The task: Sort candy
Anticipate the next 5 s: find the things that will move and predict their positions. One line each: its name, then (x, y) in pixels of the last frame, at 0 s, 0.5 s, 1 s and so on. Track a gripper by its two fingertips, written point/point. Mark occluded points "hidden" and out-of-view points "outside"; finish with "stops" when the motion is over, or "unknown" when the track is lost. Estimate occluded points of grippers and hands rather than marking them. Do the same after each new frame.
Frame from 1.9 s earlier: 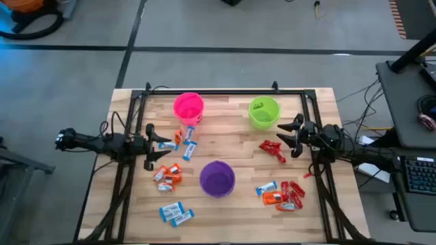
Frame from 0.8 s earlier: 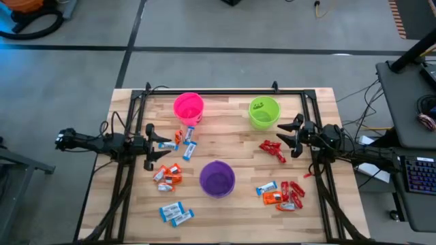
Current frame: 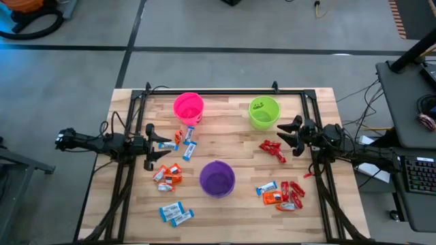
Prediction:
red candy bar: (279, 156) (279, 156) (279, 156) (279, 156) (279, 156) (279, 156) (279, 156) hidden hidden (264, 132) (235, 154)
robot's left gripper: (171, 142)/(171, 151) (171, 142)/(171, 151) (165, 134)/(162, 140) (173, 138)/(173, 144) (190, 150)/(191, 156) (202, 152)/(203, 160) (196, 143)/(198, 151) (194, 137)/(197, 145) (193, 137)/(196, 145) (191, 138)/(194, 146) (180, 142)/(184, 149)
robot's right gripper: (275, 134)/(275, 128) (277, 122)/(280, 119) (277, 130)/(283, 128) (285, 136)/(292, 133) (283, 139)/(289, 136) (282, 145)/(289, 141) (280, 154)/(287, 150) (279, 160)/(285, 157) (284, 159)/(284, 159) (263, 140)/(263, 140) (229, 156)/(229, 155)

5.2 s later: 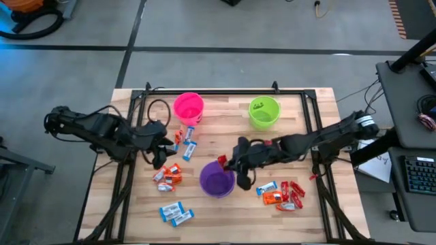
red candy bar: (223, 163) (213, 169) (217, 184) stops
orange candy packet: (173, 179) (173, 179) (173, 179) (173, 179) (173, 179) (173, 179) (173, 179) (173, 179) (173, 179) (175, 178) (180, 173)
robot's left gripper: (173, 145)/(176, 153) (167, 157)/(168, 166) (167, 168)/(168, 178) (174, 180)/(175, 188) (175, 188)/(175, 192) (176, 181)/(177, 189) (174, 174)/(175, 182) (174, 174)/(174, 180) (174, 175)/(174, 179) stops
robot's right gripper: (223, 167)/(223, 166) (215, 176)/(216, 172) (220, 175)/(221, 168) (230, 160)/(232, 153) (235, 152)/(237, 144) (235, 149)/(237, 141) stops

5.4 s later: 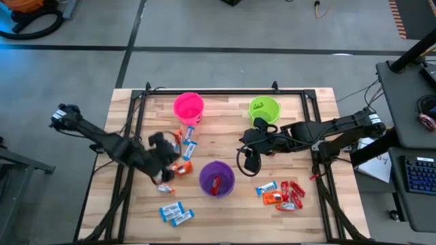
orange candy packet: (184, 169) (185, 168) (185, 168) (185, 168) (185, 168) (185, 158) (185, 141) (186, 125) (187, 111) (187, 102) (186, 110)
robot's left gripper: (181, 155)/(181, 155) (177, 159)/(177, 159) (179, 159)/(181, 167) (182, 164)/(185, 170) (185, 166)/(186, 169) (188, 168)/(188, 168) (186, 152)/(186, 152) (184, 119)/(184, 119) (181, 100)/(181, 100) (186, 102)/(186, 102) (185, 101)/(186, 102)
robot's right gripper: (237, 149)/(239, 141) (237, 149)/(239, 141) (237, 149)/(239, 141) (237, 149)/(240, 141) (237, 147)/(240, 140) (238, 147)/(240, 140) (237, 144)/(240, 137) (237, 143)/(239, 136) stops

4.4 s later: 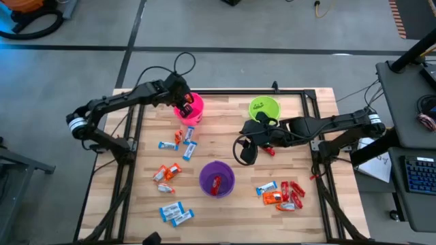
orange candy packet: (187, 101) (186, 109) stops
blue and white candy bar: (266, 188) (266, 188) (266, 188) (266, 188) (266, 188) (266, 188) (266, 187) (266, 187) (265, 182) (255, 143) (254, 110)
robot's left gripper: (186, 101)/(186, 101) (186, 101)/(186, 102) (184, 100)/(186, 103) (181, 96)/(184, 100) (182, 112)/(184, 116) (185, 119)/(187, 123) stops
robot's right gripper: (237, 140)/(240, 133) (236, 140)/(240, 133) (243, 141)/(248, 136) (265, 163)/(267, 157) (270, 189)/(268, 182) (270, 189)/(269, 182) (270, 190)/(268, 183) (269, 190)/(268, 185) (268, 186)/(268, 184) (253, 156)/(254, 154) (261, 105)/(262, 104)

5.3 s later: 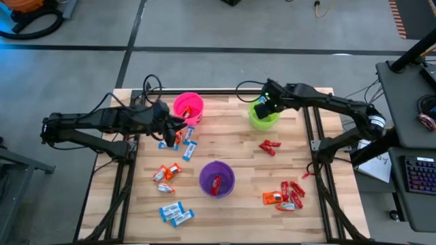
red candy bar: (267, 149) (267, 149) (267, 149) (267, 149) (267, 149) (267, 149) (267, 149) (267, 148) (242, 145) (227, 149) (219, 158)
blue and white candy bar: (264, 101) (264, 109) (263, 117) stops
robot's left gripper: (185, 121)/(187, 124) (175, 131)/(178, 133) (171, 148)/(173, 151) (169, 161)/(171, 164) (166, 167)/(169, 170) (167, 165)/(169, 169) (168, 163)/(170, 166) (168, 162)/(170, 166) (168, 162)/(170, 166) (168, 162)/(170, 165) (173, 156)/(175, 160)
robot's right gripper: (267, 107)/(269, 106) (266, 108)/(269, 106) (262, 108)/(268, 106) (255, 124)/(260, 120) (268, 137)/(274, 134) (268, 150)/(274, 146) (266, 153)/(271, 149) (268, 152)/(268, 151) (246, 145)/(246, 145) (230, 156)/(230, 155) (219, 161)/(218, 161)

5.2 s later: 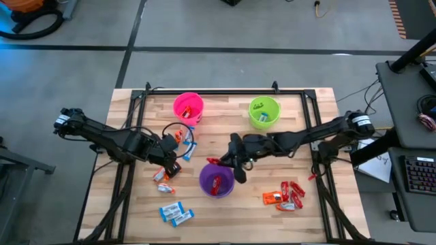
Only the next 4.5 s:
red candy bar: (215, 161) (212, 181) stops
robot's left gripper: (173, 156)/(175, 159) (173, 156)/(175, 159) (183, 159)/(185, 162) (189, 145)/(189, 145) (189, 147)/(189, 147) (186, 147)/(190, 151) (186, 149)/(192, 153) (188, 152)/(191, 154) (186, 152)/(189, 154) (185, 144)/(187, 147)
robot's right gripper: (217, 164)/(217, 162) (217, 167)/(217, 160) (219, 159)/(220, 151) stops

